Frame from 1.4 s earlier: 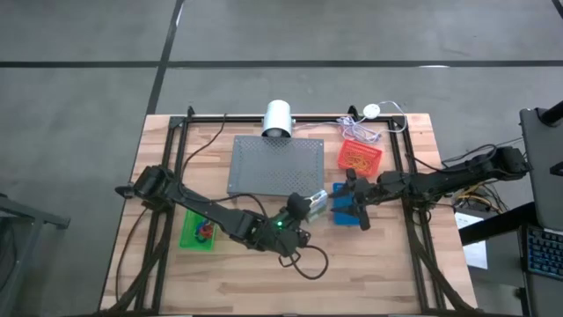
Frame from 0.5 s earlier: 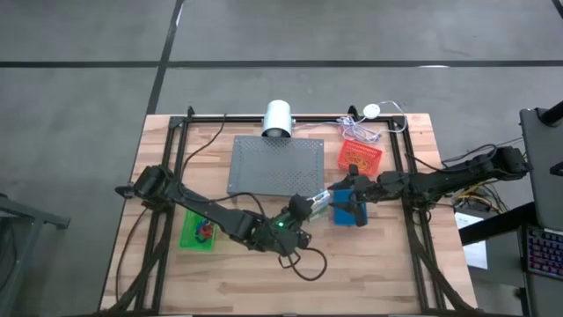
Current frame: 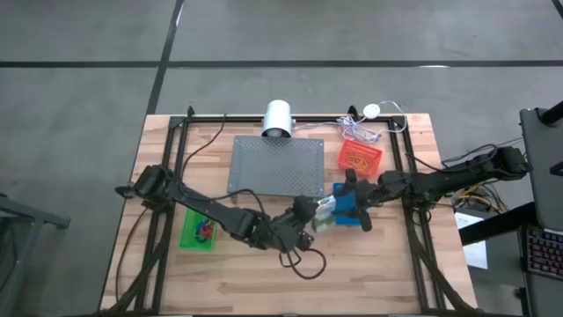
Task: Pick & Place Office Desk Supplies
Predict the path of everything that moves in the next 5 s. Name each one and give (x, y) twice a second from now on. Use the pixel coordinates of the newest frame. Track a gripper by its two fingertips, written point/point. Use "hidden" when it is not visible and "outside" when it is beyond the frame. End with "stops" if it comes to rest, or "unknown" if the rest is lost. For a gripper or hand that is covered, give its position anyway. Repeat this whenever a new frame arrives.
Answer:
green and white supply pack: (323, 214) (324, 211) (326, 209) (327, 206) (327, 206) (327, 206) (327, 205) (327, 205) (327, 205) (331, 204) (337, 201)
robot's left gripper: (319, 204)/(319, 204) (322, 201)/(322, 201) (322, 201)/(322, 201) (323, 199)/(322, 199) (323, 199)/(322, 199) (323, 198)/(322, 199) (324, 197)/(323, 198) (325, 196)/(323, 200) (327, 191)/(324, 198) (320, 172)/(318, 178) (294, 150)/(297, 159)
robot's right gripper: (331, 212)/(327, 198) (331, 211)/(327, 198) (330, 208)/(328, 201) (329, 207)/(328, 202) (329, 206)/(328, 202) (329, 206)/(328, 202) (329, 206)/(328, 201) (329, 206)/(328, 201) (329, 206)/(328, 202) (329, 206)/(328, 201) (339, 202)/(338, 198)

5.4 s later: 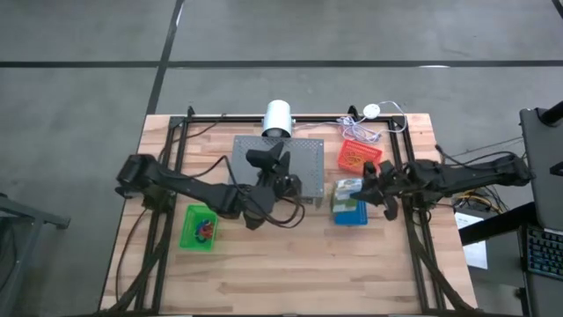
green and white supply pack: (347, 195) (354, 185) (355, 192) (362, 201) (360, 204) (357, 206) stops
robot's left gripper: (283, 141)/(289, 150) (278, 141)/(285, 150) (284, 165)/(286, 180) (276, 155)/(280, 170) (270, 146)/(275, 160) (269, 145)/(274, 159) (268, 146)/(273, 160) (264, 153)/(267, 167) (270, 161)/(274, 175) (249, 163)/(252, 178) (231, 162)/(234, 176)
robot's right gripper: (350, 195)/(348, 192) (362, 176)/(364, 175) (355, 191)/(358, 189) (360, 198)/(364, 197) (358, 202)/(362, 201) (356, 204)/(363, 203) (352, 203)/(361, 201) (339, 183)/(343, 176) (348, 168)/(353, 158) (338, 182)/(343, 172) (323, 212)/(327, 202)

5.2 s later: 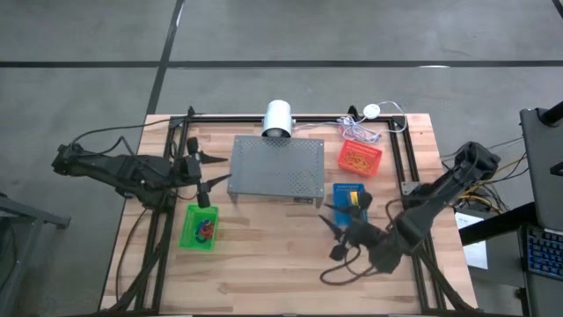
robot's left gripper: (229, 160)/(232, 175) (230, 165)/(232, 179) (232, 174)/(232, 189) (202, 210)/(194, 224) (216, 186)/(213, 202) (217, 186)/(214, 202) (220, 191)/(216, 206) (221, 192)/(217, 207) (221, 192)/(217, 207) (221, 192)/(217, 207) (221, 197)/(216, 210)
robot's right gripper: (321, 213)/(326, 203) (306, 220)/(313, 211) (303, 225)/(309, 217) (301, 234)/(307, 226) (302, 235)/(307, 227) (302, 235)/(307, 227) (302, 235)/(307, 227) (302, 235)/(307, 227) (298, 224)/(303, 217) (286, 220)/(292, 215) (278, 219)/(284, 214)

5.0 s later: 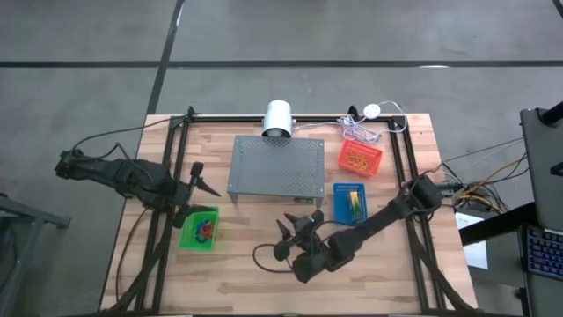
robot's right gripper: (278, 219)/(284, 214) (280, 219)/(286, 214) (280, 219)/(287, 214) (280, 220)/(286, 215) (279, 207)/(287, 203) (282, 197)/(292, 193) (283, 198)/(293, 195) (277, 218)/(287, 213) (282, 209)/(292, 205) (287, 206)/(297, 203) (291, 203)/(301, 201)

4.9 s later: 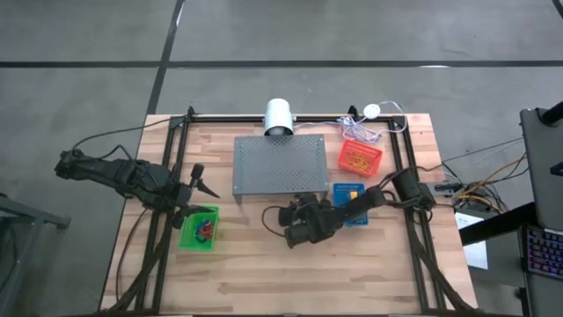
yellow crayon box: (303, 188) (303, 188) (303, 188) (303, 188) (298, 194) (296, 195) hidden hidden hidden (310, 250) (310, 251)
robot's right gripper: (291, 202)/(301, 200) (285, 212)/(295, 209) (285, 206)/(295, 201) (289, 195)/(299, 190) (285, 201)/(295, 196) (279, 214)/(289, 207) (286, 195)/(297, 191) (286, 197)/(297, 193) (285, 215)/(294, 210) (298, 255)/(307, 248) (302, 251)/(311, 243)

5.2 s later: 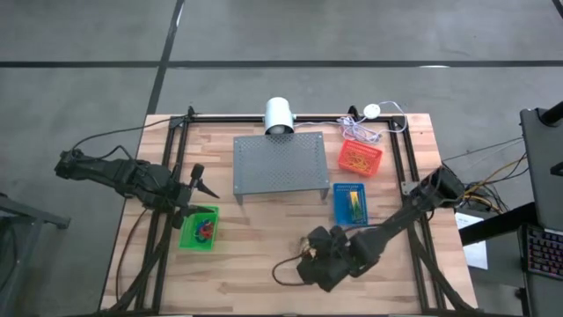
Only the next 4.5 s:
robot's right gripper: (302, 255)/(310, 246) (310, 281)/(314, 269) (311, 273)/(313, 264) (312, 271)/(313, 266) (313, 267)/(313, 265) (312, 266)/(312, 266) (307, 265)/(307, 265) (309, 262)/(309, 262) stops

